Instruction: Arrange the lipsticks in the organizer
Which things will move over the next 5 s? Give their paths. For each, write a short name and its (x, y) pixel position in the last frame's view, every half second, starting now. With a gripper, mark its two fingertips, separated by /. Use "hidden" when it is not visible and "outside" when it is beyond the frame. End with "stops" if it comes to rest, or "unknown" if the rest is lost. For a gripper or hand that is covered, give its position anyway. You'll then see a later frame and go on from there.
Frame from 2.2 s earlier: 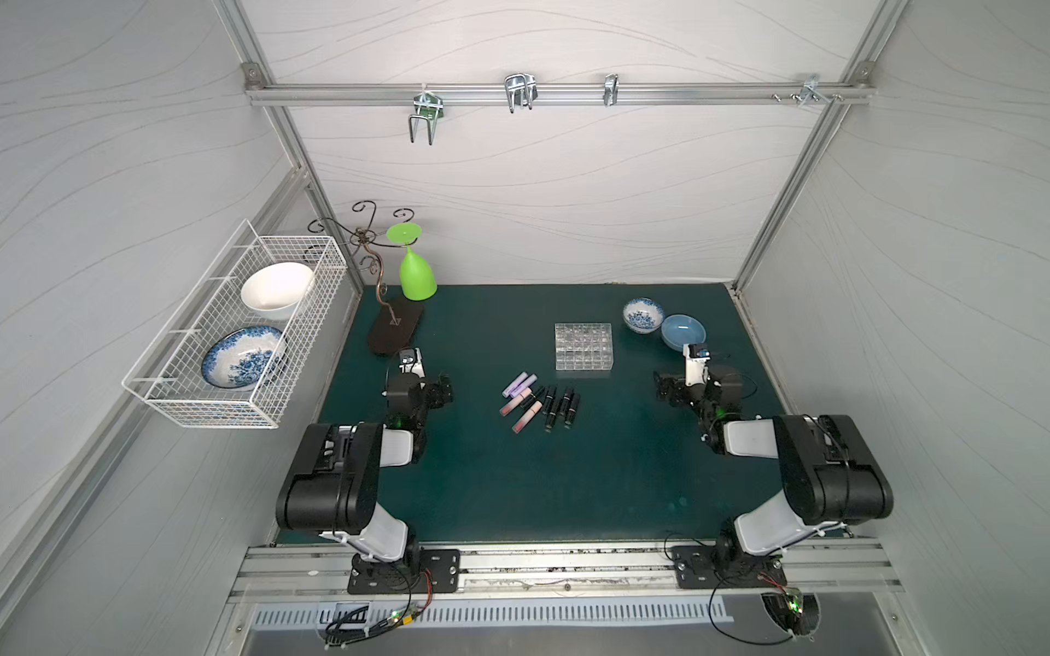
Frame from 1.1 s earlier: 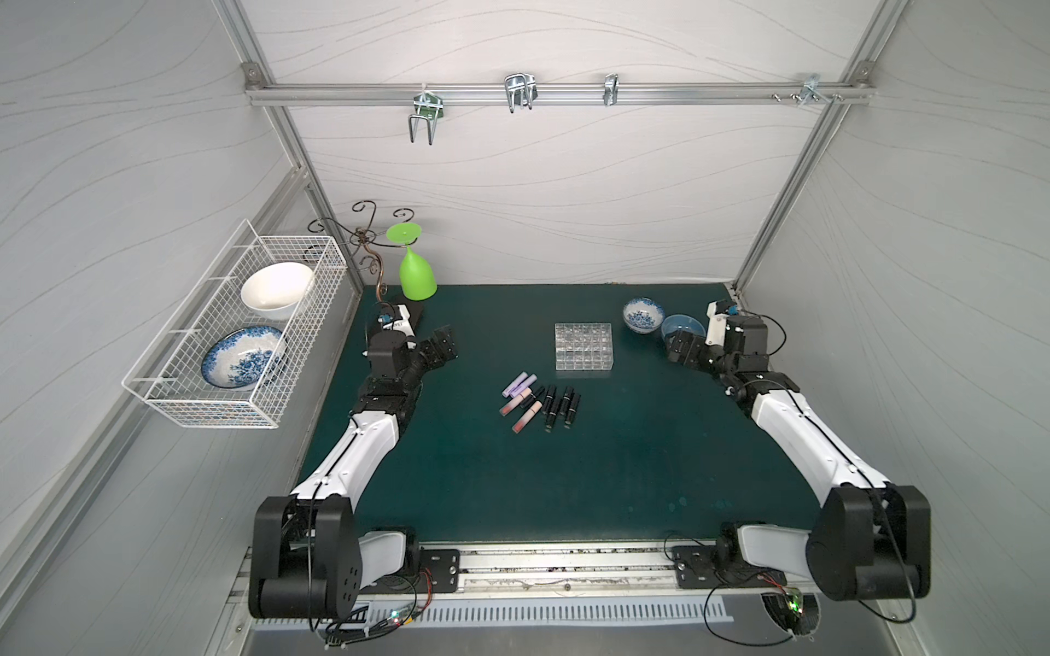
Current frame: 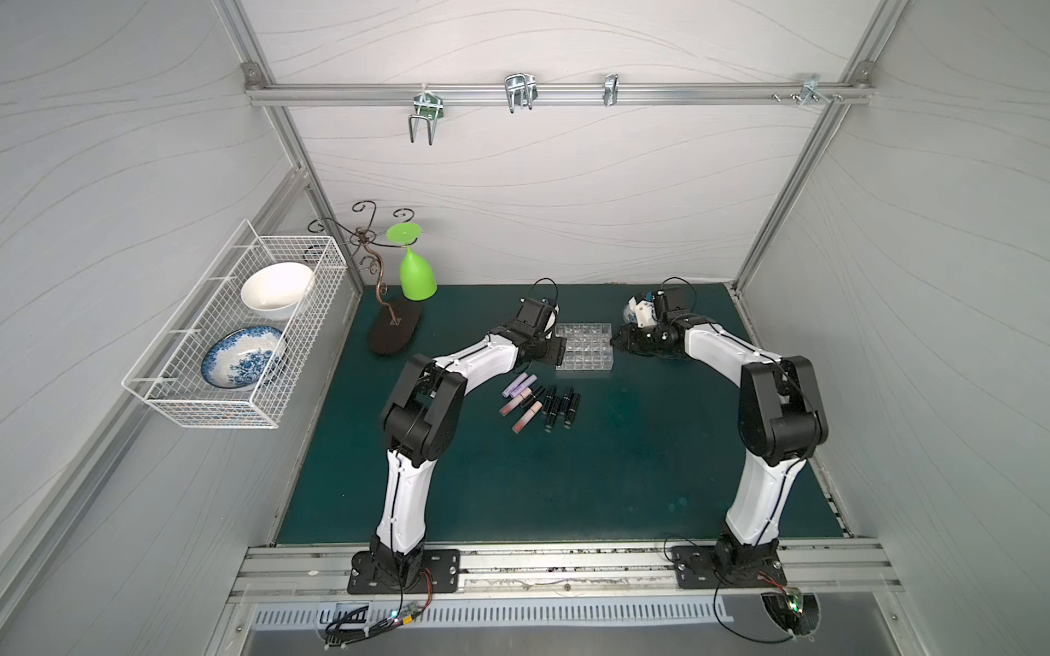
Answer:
clear acrylic grid organizer: (584, 348) (584, 346) (572, 342) (557, 343) (552, 346) stops
left gripper: (561, 359)/(564, 341) (561, 362)/(566, 344) (550, 361)/(554, 342) (534, 361)/(538, 343) (532, 365)/(536, 346) (535, 369)/(539, 349) (544, 382)/(550, 363) (561, 408)/(569, 388) (577, 430)/(587, 410) stops
right gripper: (612, 346)/(614, 331) (603, 348)/(606, 333) (590, 346)/(594, 331) (578, 348)/(582, 333) (574, 349)/(579, 334) (574, 348)/(579, 332) (584, 356)/(588, 339) (604, 372)/(606, 356) (622, 387)/(622, 371) stops

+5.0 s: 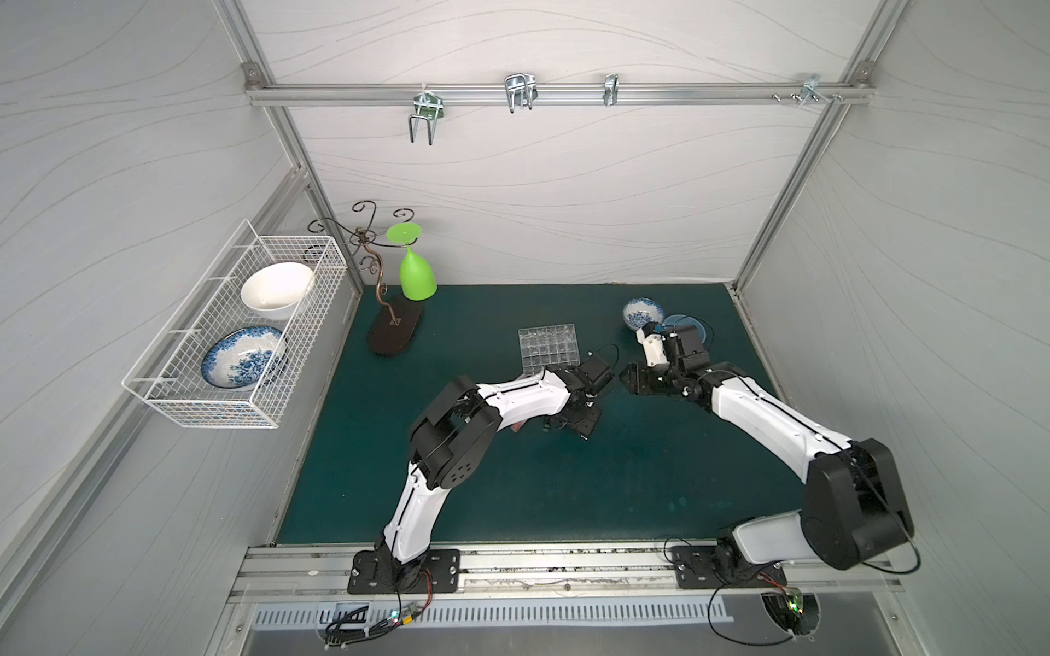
black lipstick: hidden hidden hidden (594, 389) (596, 391) (598, 393) (591, 367) (581, 344) (575, 332) stops
left gripper: (582, 433)/(591, 417) (580, 427)/(587, 417) (581, 421)/(586, 413) (588, 407)/(589, 400) (592, 405)/(591, 398) (595, 406)/(593, 400) (573, 407)/(578, 392) (544, 407)/(548, 388) (527, 407)/(528, 387) stops
right gripper: (623, 387)/(623, 371) (626, 387)/(626, 371) (633, 379)/(632, 364) (617, 374)/(617, 365) (607, 377)/(607, 370) (602, 381)/(602, 376) (598, 357)/(598, 352) (585, 337)/(585, 331) (575, 327)/(575, 320) stops

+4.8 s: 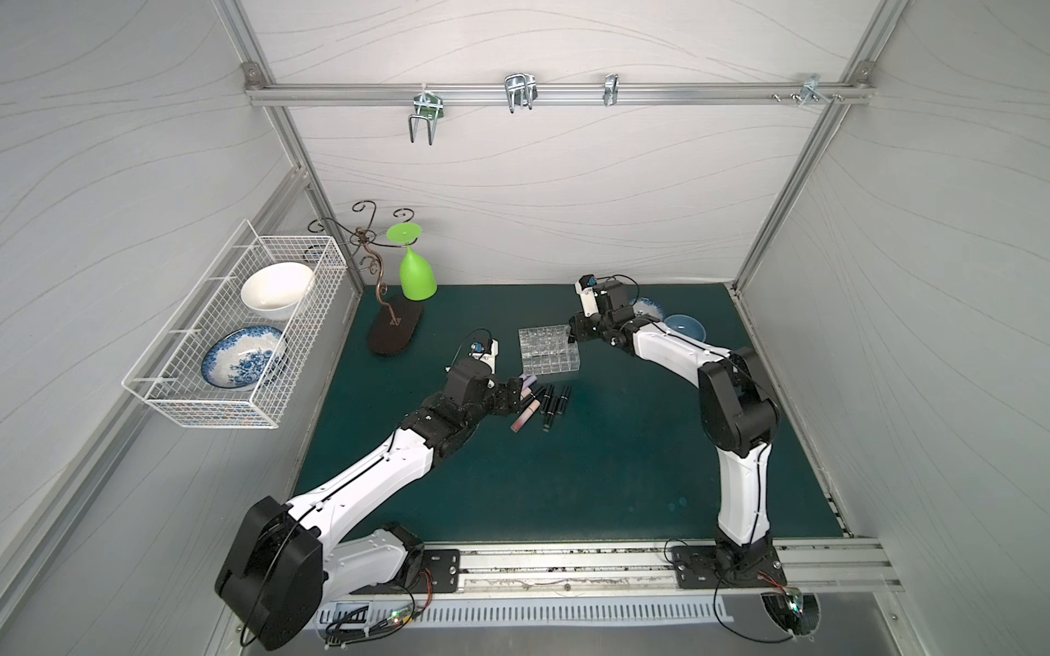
black lipstick: (563, 403) (563, 403) (563, 403) (563, 403) hidden hidden hidden hidden hidden (600, 412) (621, 424)
black lipstick: (551, 415) (551, 415) (551, 415) (551, 415) hidden hidden hidden hidden hidden hidden (540, 376)
left gripper: (527, 407)/(528, 387) (527, 407)/(529, 387) (528, 406)/(531, 386) (533, 409)/(540, 388) (555, 436)/(563, 415) (559, 433)/(567, 413) (557, 432)/(565, 416) (556, 430)/(561, 418) (556, 425)/(561, 417) (546, 413)/(551, 405) (539, 398)/(543, 391)
right gripper: (571, 330)/(571, 323) (571, 335)/(571, 327) (577, 339)/(576, 327) (596, 340)/(593, 323) (632, 367)/(628, 348) (632, 367)/(628, 348) (632, 367)/(628, 348) (632, 367)/(628, 348) (632, 367)/(628, 348) (637, 371)/(633, 351) (626, 424)/(626, 407)

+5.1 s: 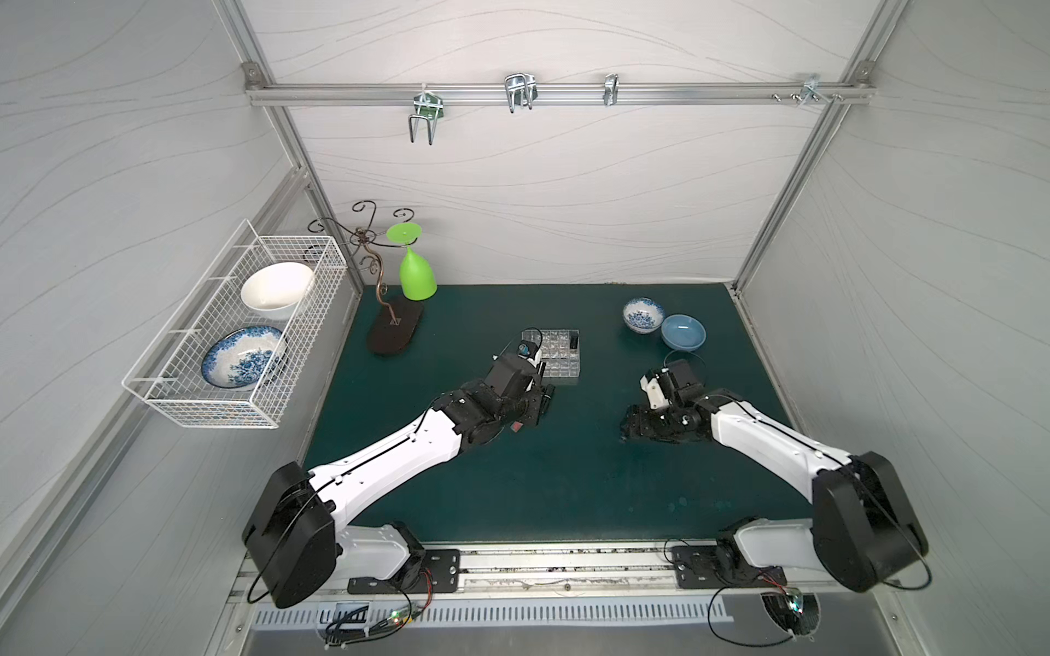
black lipstick: (625, 426) (619, 423) (601, 412) (616, 379) (607, 368) (609, 378) (609, 397) (609, 405) (594, 403) (575, 397) (574, 397)
right gripper: (623, 435)/(625, 418) (610, 433)/(615, 418) (596, 418)/(593, 403) (614, 385)/(614, 372) (604, 374)/(603, 361) (607, 386)/(605, 372) (609, 405)/(606, 390) (609, 413)/(604, 398) (594, 408)/(587, 395) (571, 400)/(564, 386) (579, 388)/(574, 375)

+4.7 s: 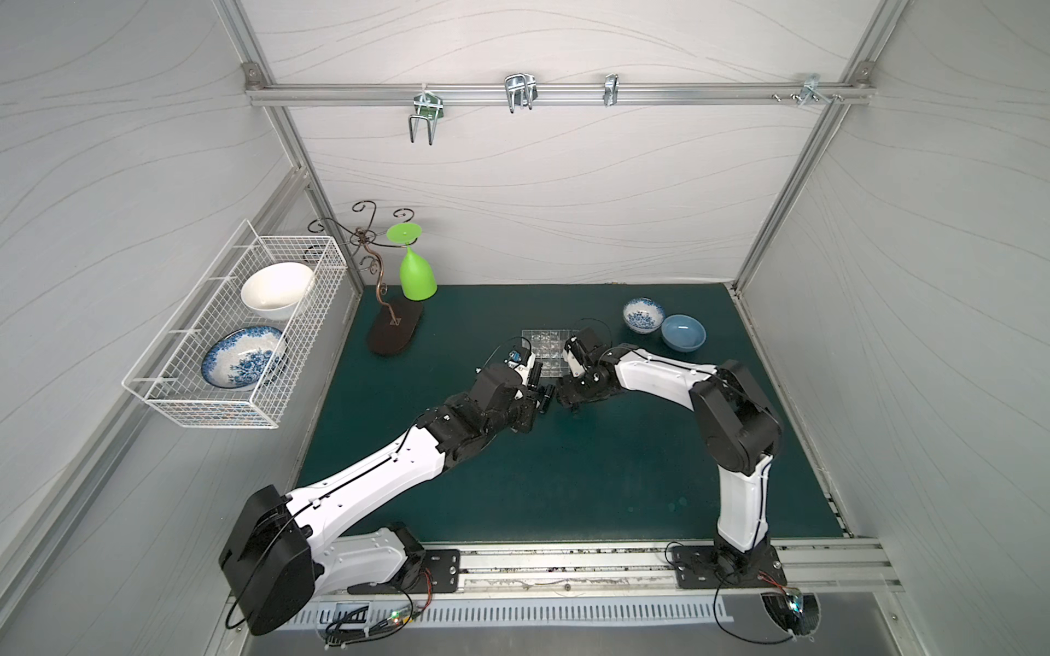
black lipstick: (535, 374) (561, 389) (577, 399) (581, 404) (576, 387) (568, 357) (563, 340) stops
left gripper: (532, 394)/(536, 387) (560, 407)/(559, 401) (575, 416)/(573, 409) (577, 420)/(576, 414) (557, 420)/(556, 405) (534, 420)/(536, 399) (527, 419)/(530, 398) (527, 418)/(530, 397) (525, 419)/(531, 397) (543, 415)/(550, 394) (555, 412)/(563, 392)
right gripper: (568, 403)/(559, 389) (590, 375)/(587, 363) (588, 381)/(587, 372) (582, 393)/(581, 387) (579, 377)/(579, 371) (569, 351)/(568, 344) (561, 339)/(559, 333) (561, 342)/(557, 333) (575, 342)/(570, 328) (611, 370)/(607, 352) (623, 385)/(619, 365)

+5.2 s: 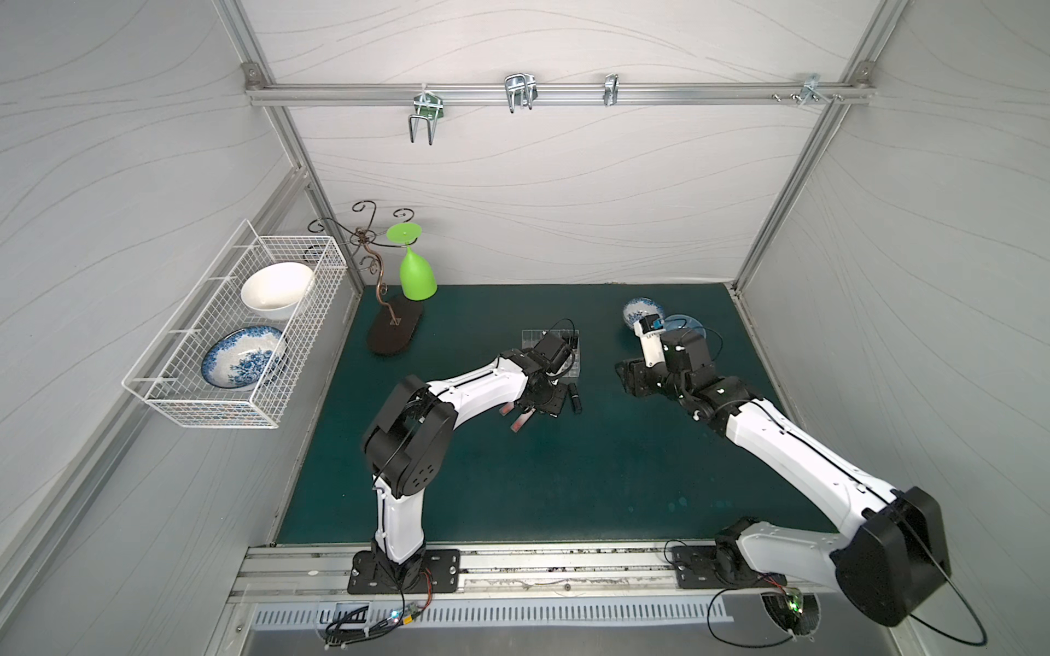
right gripper: (622, 385)/(617, 366) (622, 385)/(617, 366) (620, 385)/(615, 366) (620, 385)/(615, 366) (620, 385)/(614, 366) (620, 385)/(614, 366) (618, 385)/(611, 366) (599, 380)/(591, 366) (576, 389)/(573, 379) (561, 394)/(559, 387) (568, 387)/(566, 380)

